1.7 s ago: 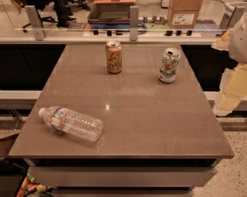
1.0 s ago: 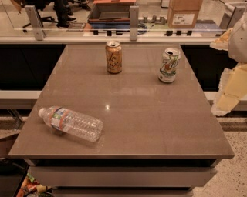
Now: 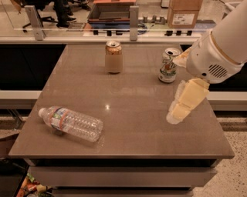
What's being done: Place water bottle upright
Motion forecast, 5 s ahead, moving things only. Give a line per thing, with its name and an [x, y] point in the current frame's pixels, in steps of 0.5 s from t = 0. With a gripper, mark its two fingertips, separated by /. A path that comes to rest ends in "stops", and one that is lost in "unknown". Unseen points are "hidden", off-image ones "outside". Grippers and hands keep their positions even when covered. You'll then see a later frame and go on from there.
clear plastic water bottle: [72, 124] [72, 124] [72, 124] [72, 124] [72, 124] [72, 124] [72, 124] [72, 124] [72, 124] [73, 122] [74, 119]
robot gripper with yellow fingers: [172, 120]/[174, 61] [146, 121]/[153, 65] [120, 119]/[135, 69] [114, 120]/[132, 71] [99, 127]/[120, 77] [79, 138]/[103, 85] [59, 144]/[86, 89] [42, 145]/[71, 91] [37, 144]/[70, 92] [52, 140]/[84, 92] [60, 136]/[87, 96]

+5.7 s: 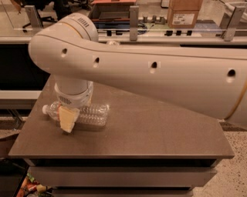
clear plastic water bottle: [77, 113] [79, 111] [79, 112] [78, 111] [78, 106] [79, 100] [80, 95] [80, 93] [80, 92] [79, 85] [75, 77]
robot gripper with yellow fingers: [68, 132]/[85, 103] [73, 125]/[82, 106] [75, 124]/[81, 108] [73, 123]/[80, 108] [74, 119]/[80, 104] [75, 114]/[81, 98] [75, 108]/[81, 92] [73, 106]/[80, 89] [73, 105]/[80, 86] [71, 97]/[79, 78] [67, 90]/[76, 70]

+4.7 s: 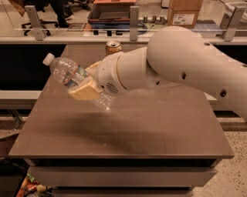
clear plastic water bottle: [79, 82] [73, 77] [67, 78] [65, 81] [66, 84] [67, 86] [69, 89] [70, 88] stops
robot gripper with yellow fingers: [71, 95]/[79, 75] [64, 90]/[74, 71] [58, 92]/[67, 72] [54, 93]/[65, 75] [54, 94]/[65, 78] [55, 95]/[67, 80] [56, 97]/[68, 82] [57, 96]/[70, 82] stops

